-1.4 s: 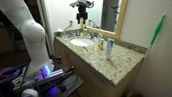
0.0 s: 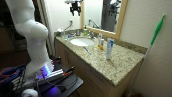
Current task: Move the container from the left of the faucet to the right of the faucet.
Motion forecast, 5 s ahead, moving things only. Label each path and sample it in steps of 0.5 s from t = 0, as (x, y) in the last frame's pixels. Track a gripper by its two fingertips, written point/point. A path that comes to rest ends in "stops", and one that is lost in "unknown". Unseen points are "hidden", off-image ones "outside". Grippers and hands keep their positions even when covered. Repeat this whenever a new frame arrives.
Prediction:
gripper: (79, 16)/(74, 16) (81, 17)/(76, 16) (83, 20)/(78, 19) (84, 22)/(80, 20) (85, 25)/(81, 24) (85, 26)/(82, 25) (86, 26)/(82, 25) (87, 26)/(83, 24) (87, 28)/(83, 26) stops

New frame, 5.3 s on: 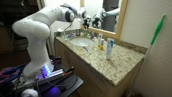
green soap pump bottle: (85, 32) (86, 32) (86, 32) (85, 30) (85, 22) (86, 18) (90, 17) (93, 18) (93, 21) (95, 26) (97, 31)
gripper: (88, 29)/(84, 27) (87, 29)/(85, 28) (87, 28)/(85, 28) (86, 28)/(85, 27) (85, 18)/(84, 18) (88, 11)/(87, 11) (91, 12)/(90, 12) (95, 14)/(94, 13) (94, 15)/(94, 14) (96, 22)/(96, 22) (98, 26)/(97, 25)

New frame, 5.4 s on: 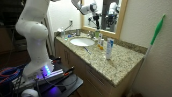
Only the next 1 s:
gripper: (99, 29)/(99, 28) (100, 31)/(100, 30) (101, 32)/(101, 31)

